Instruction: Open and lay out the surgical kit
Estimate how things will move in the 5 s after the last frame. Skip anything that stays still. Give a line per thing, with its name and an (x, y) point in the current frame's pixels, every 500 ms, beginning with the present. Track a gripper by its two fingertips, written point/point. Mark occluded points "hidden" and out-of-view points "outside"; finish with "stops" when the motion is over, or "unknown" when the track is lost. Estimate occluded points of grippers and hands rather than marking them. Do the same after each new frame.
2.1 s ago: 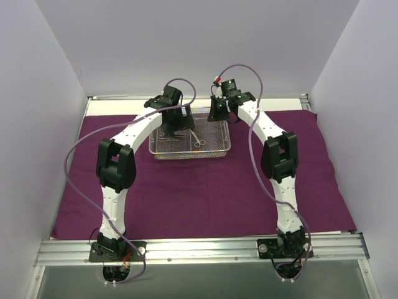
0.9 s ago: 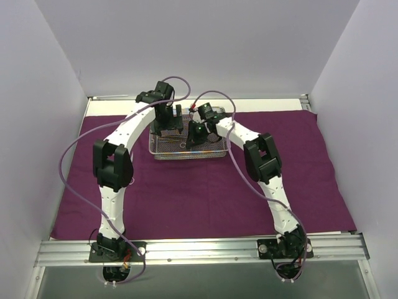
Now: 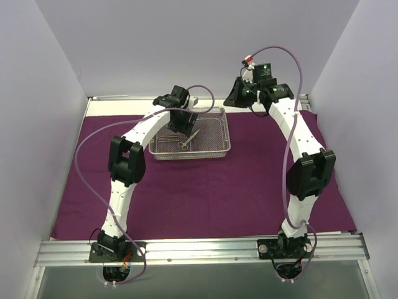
small steel scissors: (188, 141) (188, 140) (187, 139) (186, 139) (185, 140) (183, 134) (186, 133) (189, 133) (182, 133) (141, 148) (114, 166)
left gripper: (175, 133)/(188, 137) (180, 138)/(189, 141) (183, 139)/(188, 141) (184, 140)/(187, 141) (183, 140)/(187, 141) (184, 134)/(187, 134) (187, 132)/(190, 133) (191, 131)/(193, 132) (183, 131)/(186, 131) (141, 145)/(144, 145) (114, 163)/(116, 163)
right gripper: (224, 103)/(226, 105) (236, 119)/(238, 120) (237, 122)/(239, 124) (236, 124)/(238, 125) (235, 124)/(237, 125) (226, 125)/(228, 127) (212, 121)/(216, 124) (197, 116)/(203, 121) (196, 110)/(203, 116) (205, 112)/(212, 117) (207, 125)/(215, 130)

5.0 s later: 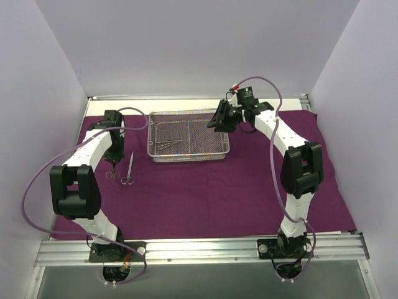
left gripper: (113, 164)/(115, 164) (112, 165)/(114, 165) (113, 169)/(115, 169) (113, 172)/(117, 172) (107, 164)/(122, 164) (105, 150)/(124, 147) (114, 149)/(133, 147) (140, 144)/(154, 144) (163, 142)/(170, 145) (161, 141)/(168, 144) (159, 140)/(165, 143)
right gripper: (207, 126)/(215, 131) (209, 128)/(216, 133) (210, 127)/(218, 132) (210, 125)/(218, 130) (197, 122)/(204, 125) (173, 129)/(184, 134) (170, 139)/(183, 144) (193, 128)/(206, 134) (243, 100)/(255, 109) (250, 106)/(261, 115) (256, 113)/(267, 120)

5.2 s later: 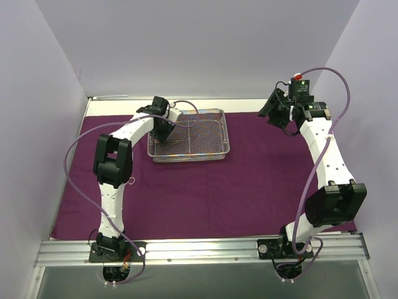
long steel tweezers: (169, 141) (168, 140) (166, 139) (157, 135) (116, 141) (103, 165) (104, 170) (105, 171) (105, 171) (105, 171) hidden
left gripper: (159, 140)/(164, 143) (160, 140)/(164, 142) (160, 140)/(164, 141) (154, 137)/(156, 137) (115, 146)/(118, 146) (101, 170)/(103, 170) (101, 175)/(104, 175) (101, 176)/(105, 176) (101, 169)/(108, 169) (115, 125)/(125, 125) (167, 135)/(175, 137)
right gripper: (259, 115)/(269, 122) (258, 115)/(268, 122) (258, 115)/(268, 122) (256, 115)/(266, 122) (247, 117)/(257, 124) (237, 120)/(246, 126) (235, 119)/(245, 126) (236, 118)/(246, 125) stops

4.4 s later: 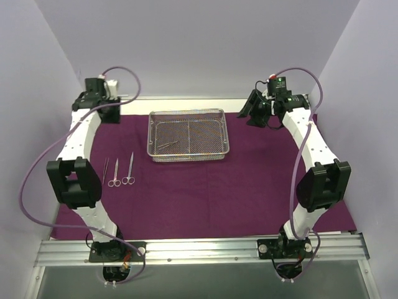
short steel tweezers: (167, 145) (167, 145) (167, 145) (167, 145) (167, 145) (167, 145) (169, 142) (176, 127) (182, 115) (176, 111) (169, 111)
left gripper: (107, 123)/(118, 123) (160, 133)/(168, 135) (170, 139)/(178, 142) (170, 141)/(177, 144) (170, 142)/(176, 144) (170, 142)/(174, 144) (171, 140)/(173, 140) (176, 123)/(178, 124) (180, 110)/(181, 112) (172, 106)/(173, 108) (164, 105)/(165, 107)
right gripper: (238, 117)/(247, 124) (238, 117)/(247, 123) (240, 120)/(249, 126) (240, 120)/(250, 127) (240, 121)/(250, 127) (240, 121)/(250, 127) (240, 120)/(249, 127) (224, 120)/(232, 126) (198, 121)/(200, 125) (186, 121)/(187, 124) (175, 113)/(177, 116)

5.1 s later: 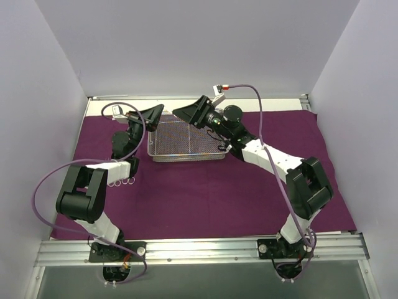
short steel tweezers: (168, 111) (167, 110) (168, 111) (169, 113) (182, 116) (197, 123) (198, 149) (192, 173) (188, 179) (187, 179) (176, 173)
left gripper: (162, 105)/(164, 107) (163, 106)/(164, 108) (164, 107)/(165, 109) (163, 108)/(165, 110) (167, 111)/(168, 114) (172, 120)/(172, 124) (175, 153)/(176, 156) (182, 173)/(183, 177) (184, 178)/(185, 185) (185, 179)/(186, 186) (176, 174)/(177, 177)
right gripper: (172, 111)/(174, 114) (170, 112)/(171, 114) (169, 112)/(170, 114) (169, 113)/(170, 115) (182, 116)/(183, 118) (198, 123)/(198, 125) (200, 148)/(201, 150) (195, 171)/(196, 173) (189, 177)/(191, 179) (188, 177)/(190, 179) (187, 167)/(193, 169)

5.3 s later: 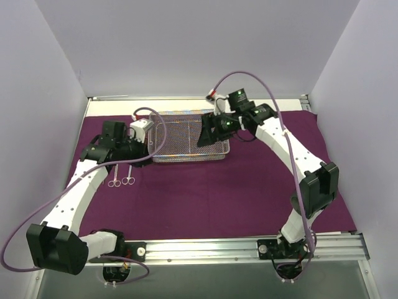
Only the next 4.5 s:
short steel tweezers: (143, 163) (109, 164) hidden hidden hidden hidden (96, 171) (97, 171) (97, 171) hidden
left gripper: (144, 164)/(146, 166) (108, 167)/(110, 167) (97, 163)/(99, 163) (94, 169)/(96, 169) (93, 174)/(95, 174) (93, 173)/(95, 173) (95, 175)/(98, 175) (93, 175)/(100, 175) (90, 172)/(108, 170) (94, 166)/(114, 165)
right gripper: (198, 146)/(212, 143) (203, 148)/(219, 145) (201, 154)/(217, 151) (205, 157)/(221, 153) (208, 157)/(225, 154) (208, 157)/(225, 153) (209, 156)/(226, 153) (209, 155)/(226, 152) (210, 153)/(228, 151) (213, 151)/(233, 149)

